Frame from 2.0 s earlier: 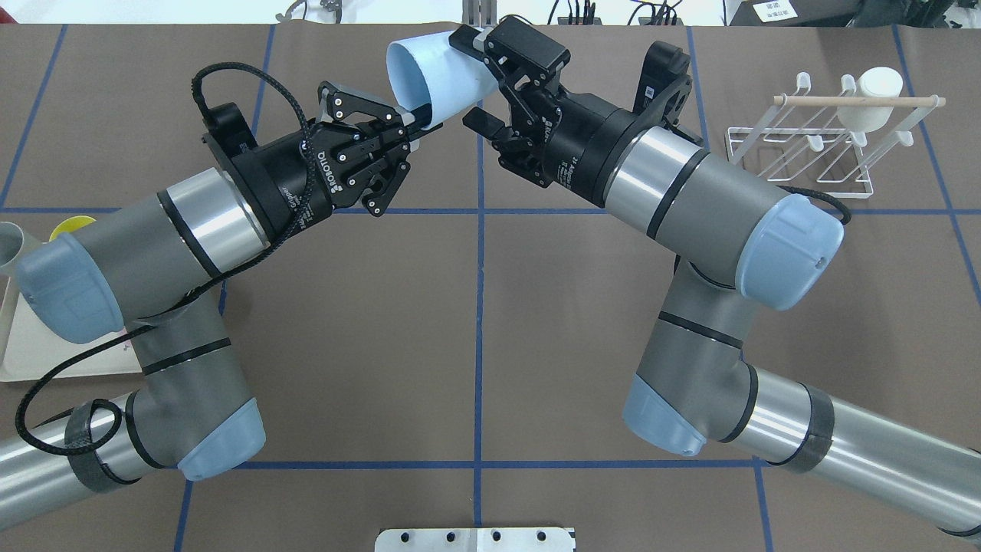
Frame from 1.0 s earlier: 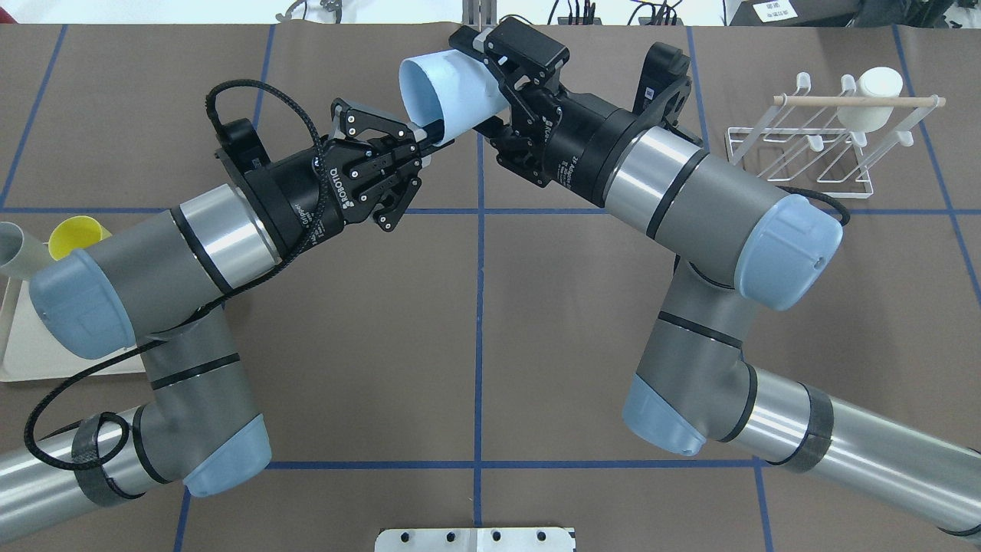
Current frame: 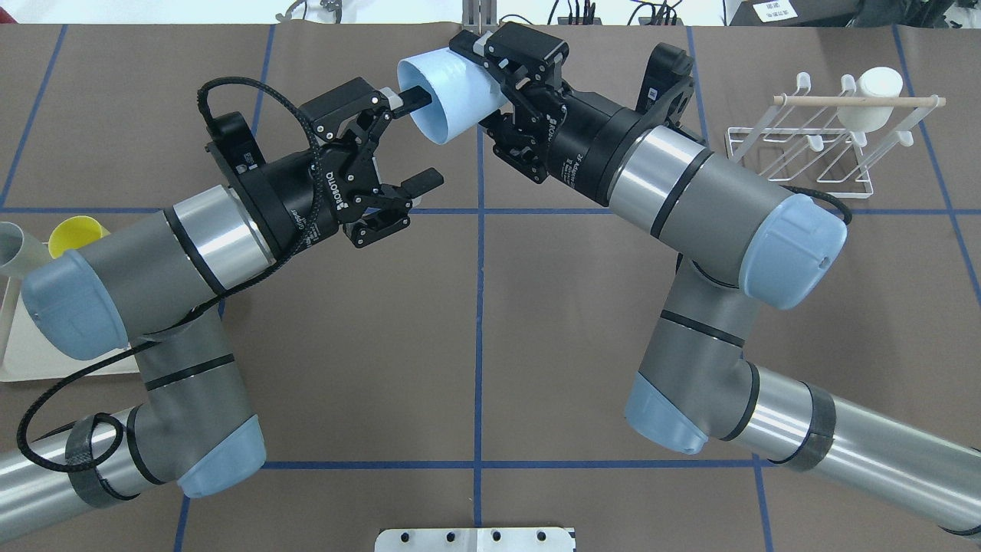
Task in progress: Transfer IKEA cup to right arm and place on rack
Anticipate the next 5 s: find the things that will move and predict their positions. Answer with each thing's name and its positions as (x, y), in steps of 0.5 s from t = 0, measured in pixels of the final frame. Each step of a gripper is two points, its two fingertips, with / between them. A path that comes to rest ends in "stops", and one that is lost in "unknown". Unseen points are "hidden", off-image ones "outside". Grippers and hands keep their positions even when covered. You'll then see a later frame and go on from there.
light blue cup: (451, 92) (503, 64) (555, 42) (610, 24) (685, 0) hidden hidden hidden hidden hidden (852, 9)
robot's left gripper: (440, 165)/(429, 100) (421, 171)/(411, 100) (353, 168)/(362, 114) (255, 178)/(293, 140) (113, 206)/(163, 186) (31, 266)/(88, 256) (17, 293)/(75, 285) (22, 294)/(80, 287) (27, 295)/(84, 288) stops
robot's right gripper: (457, 42)/(464, 99) (494, 18)/(502, 71) outside/(580, 34) outside/(645, 12) outside outside outside outside outside (840, 4)/(892, 4) (827, 17)/(878, 16)

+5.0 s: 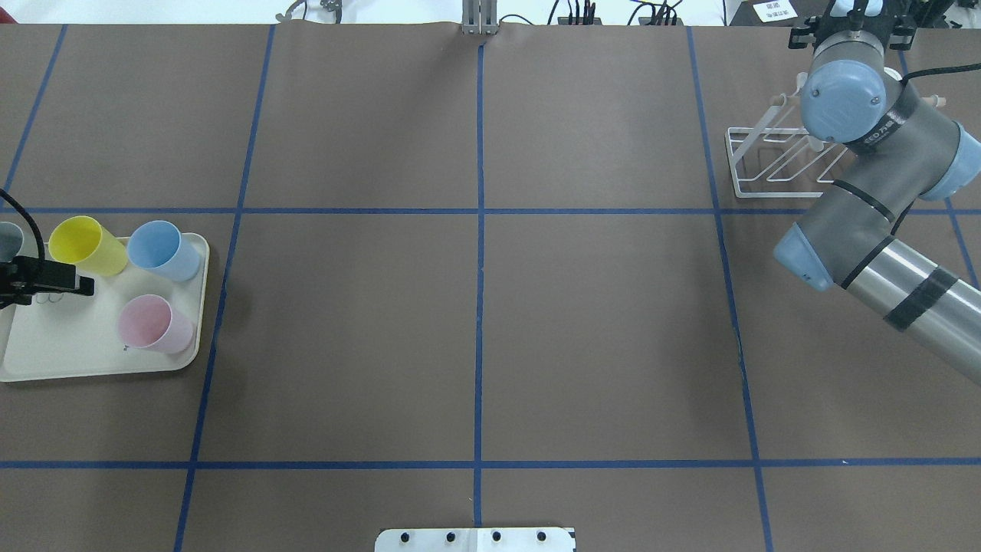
light blue cup: (852, 9) (854, 20) (857, 32) (852, 44) (848, 51) (847, 57) (851, 61) (855, 65) (847, 72) (831, 84) (819, 94)
robot's right gripper: (826, 17)/(877, 16) (825, 25)/(876, 24) (832, 34)/(883, 33) (821, 46)/(872, 44) (818, 52)/(867, 50) (820, 57)/(869, 56) (826, 62)/(876, 60) (831, 65)/(880, 63) (821, 65)/(888, 62) (830, 51)/(899, 50) (859, 5)/(934, 6)

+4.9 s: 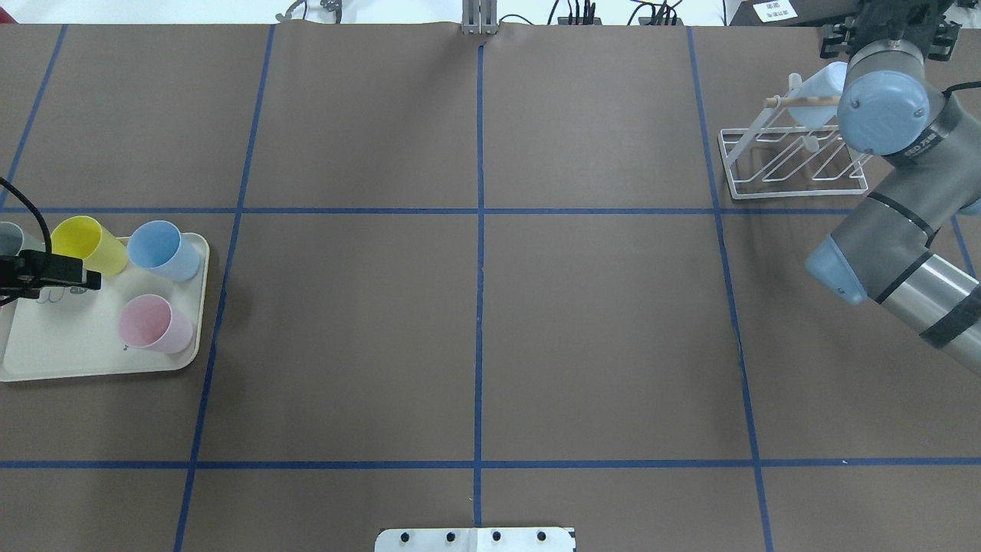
pink cup: (155, 325) (155, 325) (155, 325) (155, 325) (155, 325) (155, 325) (155, 325) (145, 300) (130, 264) (115, 227) (169, 138)
robot's left gripper: (42, 289)/(98, 281) (40, 289)/(97, 281) (38, 293)/(95, 285) (51, 302)/(108, 294) (70, 320)/(127, 314) (89, 321)/(143, 316) (104, 323)/(143, 320) (132, 328)/(134, 328) (70, 301)/(72, 300) (69, 245)/(71, 244) (140, 159)/(142, 157)
robot's right gripper: (852, 21)/(924, 21) outside outside outside outside outside outside outside outside outside outside/(642, 45)

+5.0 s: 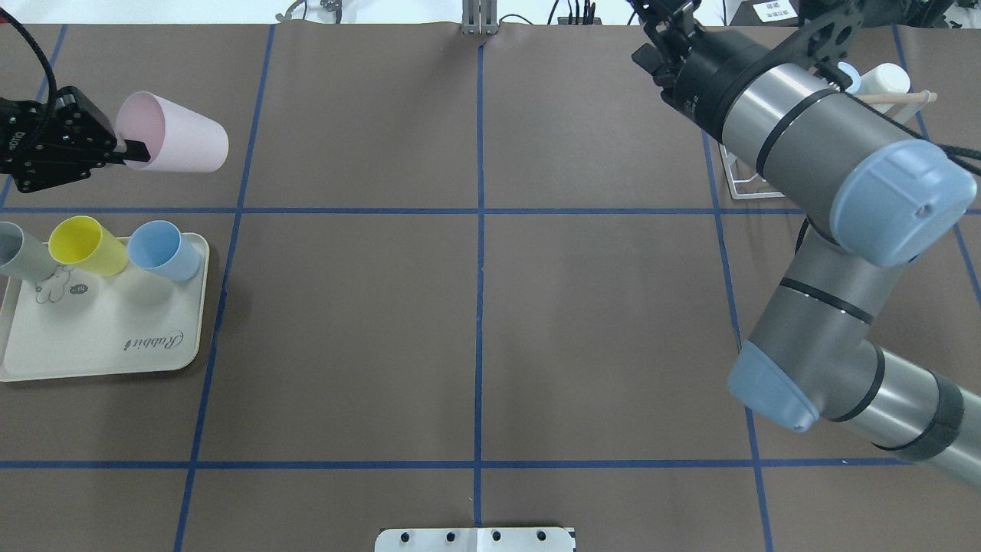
pink cup: (172, 133) (186, 80) (227, 75) (280, 89) (334, 104) (375, 116) (395, 127) (407, 134) (417, 138) (426, 144) (426, 146)
robot's left gripper: (142, 157)/(144, 155) (166, 105)/(167, 103) (217, 103)/(216, 101) (285, 123)/(285, 121) (341, 134)/(340, 132) (374, 151)/(374, 149) (388, 158)/(388, 156) (400, 164)/(399, 162) (410, 166)/(409, 164) (421, 174)/(421, 172) (426, 175)/(425, 174)
robot's right gripper: outside/(638, 48) (533, 32)/(551, 101) (454, 66)/(479, 133) (440, 70)/(463, 141) (436, 78)/(460, 146) (436, 79)/(460, 147) (435, 83)/(459, 150) (433, 86)/(458, 153) stops

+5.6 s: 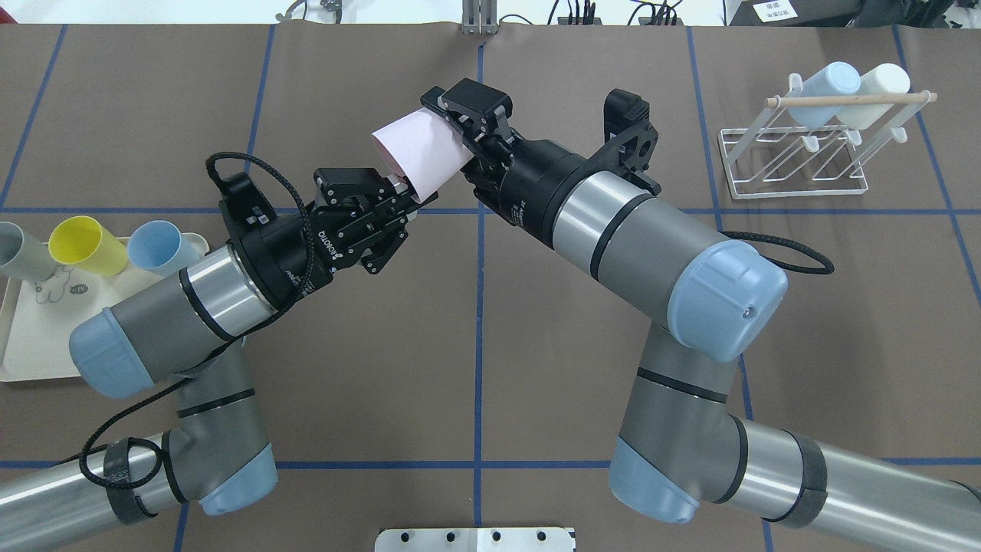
pink cup: (426, 149) (428, 146) (469, 118) (541, 71) (612, 24) (678, 14) hidden hidden hidden hidden (819, 15)
robot's left gripper: (433, 184)/(430, 175) (430, 210)/(411, 156) (423, 210)/(403, 154) (399, 186)/(383, 134) (364, 150)/(380, 108) (275, 126)/(321, 98) (195, 142)/(246, 125) (166, 159)/(218, 143) (166, 161)/(217, 145) (166, 162)/(217, 146) (151, 173)/(205, 158)
robot's right gripper: (430, 95)/(451, 153) (431, 98)/(448, 145) (454, 66)/(470, 115) (528, 9)/(552, 52) outside/(647, 2) outside outside outside outside outside/(839, 5) (807, 0)/(850, 17)

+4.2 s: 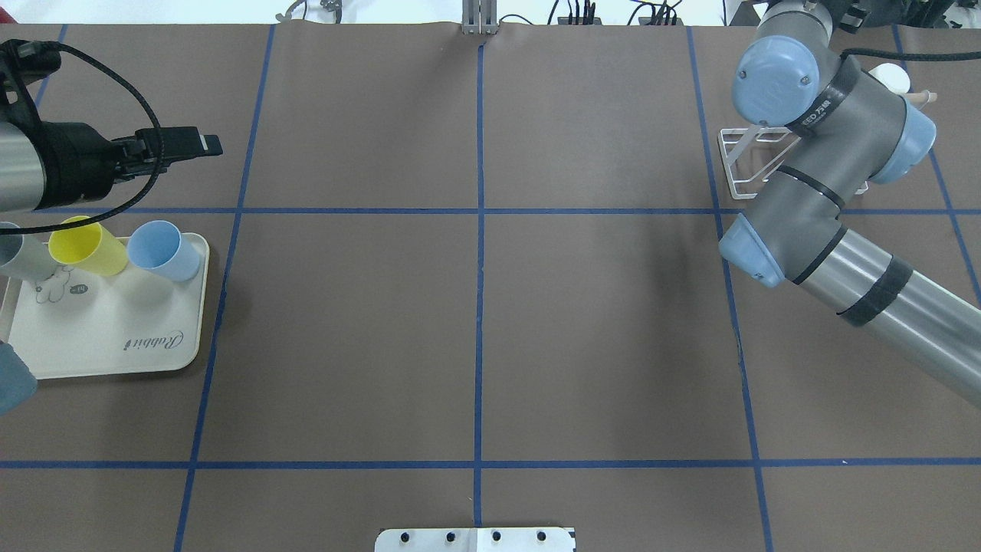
pink cup: hidden hidden (819, 15) (818, 24) (813, 36) (805, 50) (799, 59) (793, 69) (782, 87) stops
robot's left gripper: (166, 161)/(217, 145) (166, 163)/(217, 147) (129, 175)/(184, 163) (70, 183)/(130, 180) (59, 181)/(119, 179) (57, 181)/(118, 179) (54, 179)/(114, 178) (53, 179)/(114, 177) (52, 179)/(112, 177) (32, 173)/(93, 172) outside/(51, 182)
robot's right gripper: outside outside/(843, 12) (808, 1)/(852, 18) (811, 10)/(854, 26) (804, 22)/(847, 37) (801, 34)/(843, 48) (795, 42)/(837, 55) (788, 49)/(830, 62) (778, 44)/(837, 63) (781, 7)/(844, 30) outside/(866, 5)

